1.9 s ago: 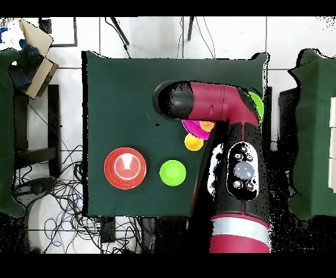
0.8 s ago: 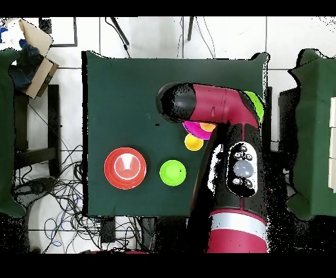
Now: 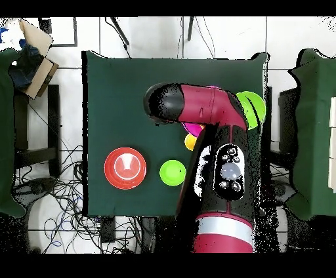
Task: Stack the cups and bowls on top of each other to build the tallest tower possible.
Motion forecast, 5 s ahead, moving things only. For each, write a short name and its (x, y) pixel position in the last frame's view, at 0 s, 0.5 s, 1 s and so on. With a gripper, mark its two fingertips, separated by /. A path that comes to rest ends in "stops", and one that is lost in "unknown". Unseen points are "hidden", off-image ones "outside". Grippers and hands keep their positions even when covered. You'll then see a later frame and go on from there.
gripper: (178, 97)/(187, 104) (178, 100)/(188, 107) (178, 103)/(187, 110) (176, 104)/(185, 111) (175, 104)/(184, 111) (173, 104)/(182, 111) (171, 104)/(180, 111) (168, 111)/(177, 118) (162, 126)/(171, 132) (161, 140)/(169, 146) (162, 153)/(170, 159)

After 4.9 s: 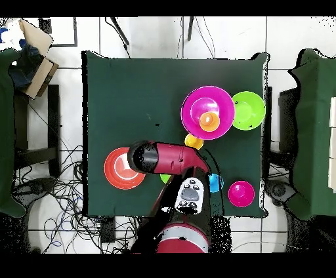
small green bowl: (173, 173) hidden hidden (175, 176) (176, 178) (176, 179) (179, 181) (181, 184) (183, 168) (184, 154) (184, 146)
gripper: (162, 150)/(170, 156) (163, 155)/(171, 161) (164, 158)/(172, 164) (166, 164)/(173, 170) (165, 171)/(173, 177) (165, 173)/(173, 178) (168, 175)/(170, 177) (173, 172)/(173, 172) (175, 163)/(175, 163) (179, 143)/(179, 143) (177, 136)/(177, 136)

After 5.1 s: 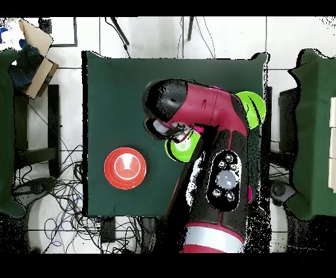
small green bowl: (183, 145) (186, 132) (209, 108) (219, 93) (217, 91) (216, 90) (217, 87) (218, 90) (218, 99) (217, 105) (216, 110)
gripper: (175, 136)/(175, 136) (176, 123)/(176, 123) (206, 94)/(206, 94) (213, 83)/(213, 83) (208, 82)/(208, 82) (207, 82)/(207, 82) (209, 79)/(209, 79) (210, 81)/(210, 81) (209, 92)/(209, 92) (208, 97)/(208, 97) (206, 100)/(206, 100)

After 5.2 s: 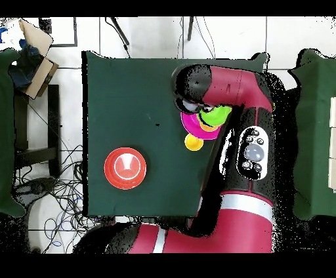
small green bowl: (216, 112) (213, 115) (213, 116) (213, 116) (213, 116) (215, 117) (220, 118) (223, 121) (218, 121) (214, 120) (211, 119)
gripper: (205, 103)/(205, 103) (203, 107)/(203, 107) (203, 107)/(203, 107) (203, 108)/(203, 108) (203, 108)/(203, 108) (205, 109)/(205, 109) (211, 111)/(211, 111) (213, 114)/(213, 114) (207, 112)/(207, 112) (204, 111)/(204, 111) (201, 110)/(201, 110)

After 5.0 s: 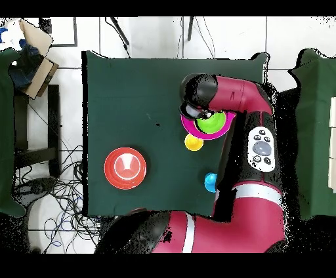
small green bowl: (211, 119) (211, 119) (211, 119) (211, 119) (211, 119) (211, 121) (211, 124) (214, 125) stops
gripper: (201, 110)/(201, 110) (201, 110)/(201, 110) (201, 110)/(201, 110) (201, 110)/(201, 110) (201, 110)/(201, 110) (201, 114)/(201, 114) (201, 117)/(201, 117) (205, 117)/(205, 117) (207, 118)/(207, 118) (206, 118)/(206, 118) (202, 115)/(211, 121)

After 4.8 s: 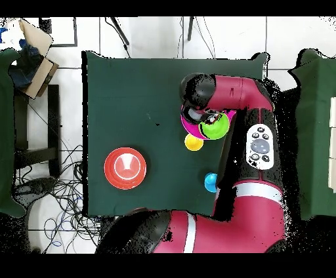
gripper: (202, 115)/(211, 121) (202, 115)/(211, 121) (203, 115)/(212, 121) (203, 115)/(213, 121) (203, 110)/(213, 116) (202, 107)/(212, 114) (196, 105)/(206, 111) (180, 104)/(191, 110) (156, 101)/(167, 107) (150, 99)/(160, 104) (150, 92)/(161, 98)

